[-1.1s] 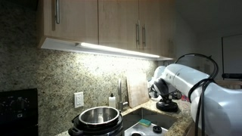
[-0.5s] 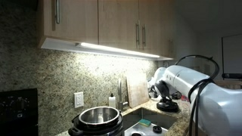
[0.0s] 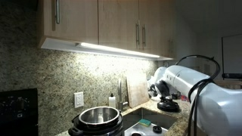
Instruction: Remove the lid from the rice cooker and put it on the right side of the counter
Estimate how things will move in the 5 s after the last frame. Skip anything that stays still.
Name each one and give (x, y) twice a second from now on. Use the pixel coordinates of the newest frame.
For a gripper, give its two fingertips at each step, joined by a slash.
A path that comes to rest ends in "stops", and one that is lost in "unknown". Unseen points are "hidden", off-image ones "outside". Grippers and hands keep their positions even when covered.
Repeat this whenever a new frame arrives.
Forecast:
gripper: (170, 95)/(167, 101) (165, 97)/(164, 103) (164, 95)/(164, 101) (164, 94)/(166, 99) (162, 96)/(167, 100) (160, 99)/(167, 103) (157, 100)/(165, 102) (152, 102)/(162, 102) (150, 110)/(160, 108) (150, 110)/(159, 108) (147, 111)/(155, 107)

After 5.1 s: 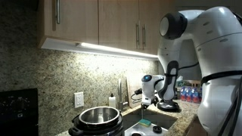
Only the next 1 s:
gripper: (146, 110)/(155, 106) (147, 116)/(154, 109) (153, 118)/(159, 110)

